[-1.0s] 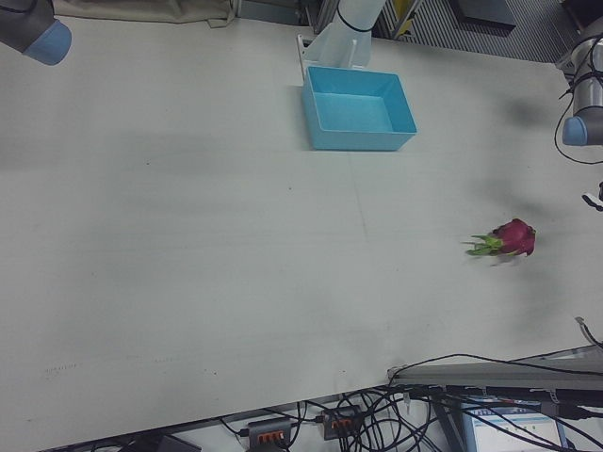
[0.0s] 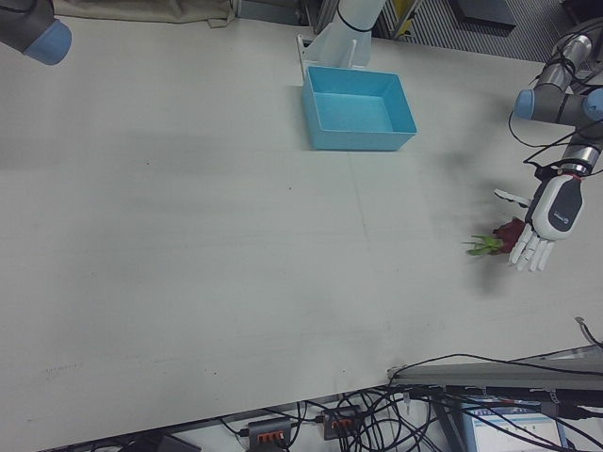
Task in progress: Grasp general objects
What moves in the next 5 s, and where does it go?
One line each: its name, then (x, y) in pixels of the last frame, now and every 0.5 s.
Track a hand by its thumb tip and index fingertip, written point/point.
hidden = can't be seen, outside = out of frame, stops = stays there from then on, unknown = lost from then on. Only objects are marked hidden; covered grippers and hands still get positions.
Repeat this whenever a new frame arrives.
red dragon fruit: (507, 239) (507, 239) (506, 239) (503, 238) (501, 238) (501, 235) (500, 226) (500, 216) (480, 190) (449, 151) (417, 112)
robot hand: (496, 192)/(511, 264) (501, 200)/(518, 267) (501, 208)/(520, 270) (493, 216)/(513, 273) (489, 218)/(509, 272) (491, 214)/(508, 265) (498, 206)/(508, 252) (505, 198)/(509, 240) (491, 173)/(485, 212) (462, 137)/(444, 175) (433, 101)/(404, 138)

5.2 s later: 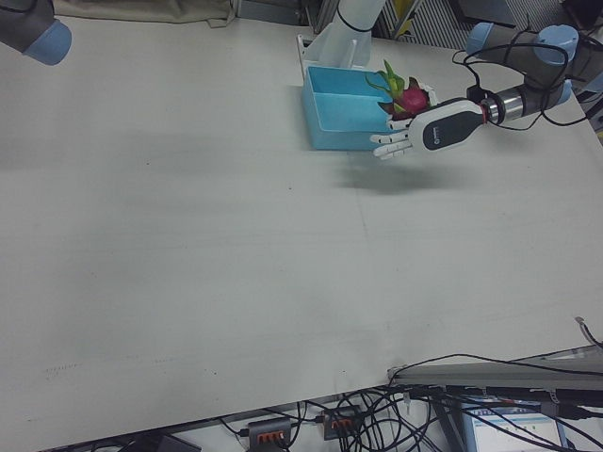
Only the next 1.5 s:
red dragon fruit: (404, 97) (384, 102) (364, 107) (351, 110)
robot hand: (421, 87)/(388, 123) (413, 74)/(370, 122) (405, 62)/(353, 121) (400, 55)/(342, 121)

